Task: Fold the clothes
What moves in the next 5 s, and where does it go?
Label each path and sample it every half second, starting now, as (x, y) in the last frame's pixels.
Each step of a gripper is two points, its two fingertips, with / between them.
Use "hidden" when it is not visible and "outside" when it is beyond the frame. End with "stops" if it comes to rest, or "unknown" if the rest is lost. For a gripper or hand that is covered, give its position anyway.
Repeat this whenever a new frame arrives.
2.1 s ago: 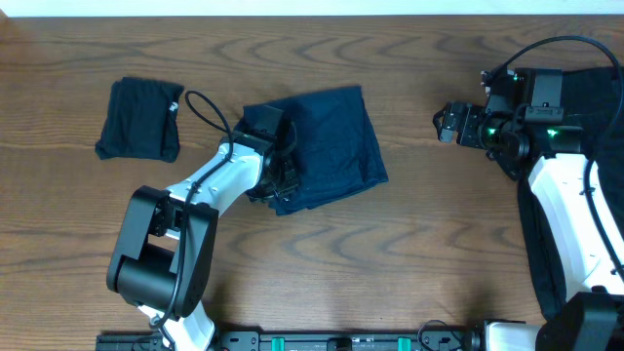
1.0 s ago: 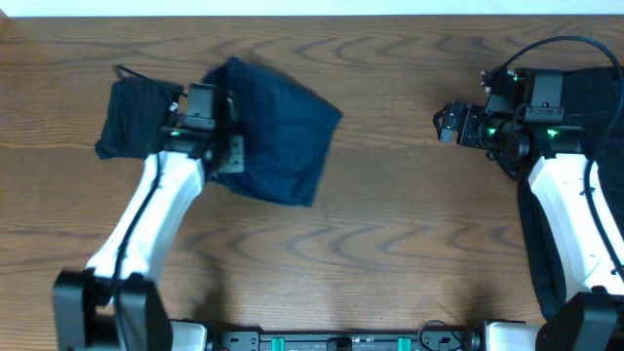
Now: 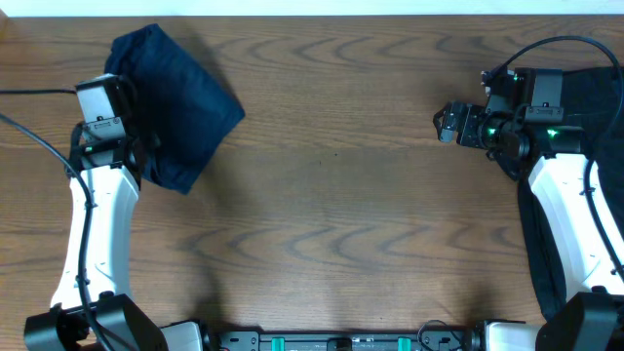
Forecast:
folded navy blue shorts: (171, 108) (182, 96) (159, 99) (143, 106) (144, 117) (149, 126) stops
robot's left gripper: (124, 128)/(125, 127) (142, 108)/(143, 107) (122, 117)/(123, 116) (111, 125)/(111, 124) (81, 153)/(108, 114) (111, 131)/(112, 130) (115, 159)/(115, 158) (110, 170)/(110, 169) (122, 132)/(123, 131) (142, 150)/(179, 121) (144, 155)/(181, 125)

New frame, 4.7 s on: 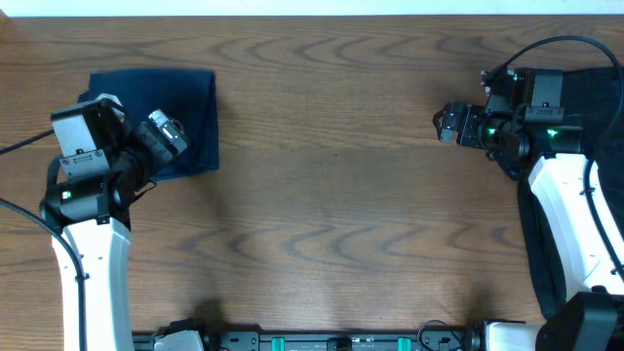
robot's right gripper: (435, 118)/(479, 126) (435, 118)/(479, 126) (456, 105)/(508, 107) (479, 182)/(547, 157) (473, 226)/(536, 201) (461, 202)/(521, 184) (452, 189)/(506, 180) (444, 194)/(496, 189) (441, 199)/(493, 192) stops

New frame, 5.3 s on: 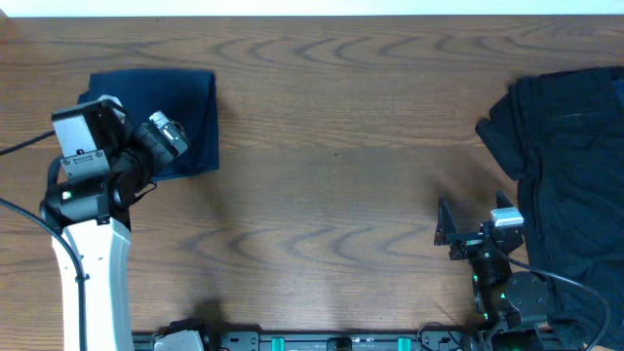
robot's left gripper: (144, 156)/(182, 126) (150, 155)/(200, 139) (150, 247)/(207, 256) (176, 259)/(226, 263) (174, 207)/(222, 205) (185, 194)/(231, 193) (181, 195)/(232, 198) stops

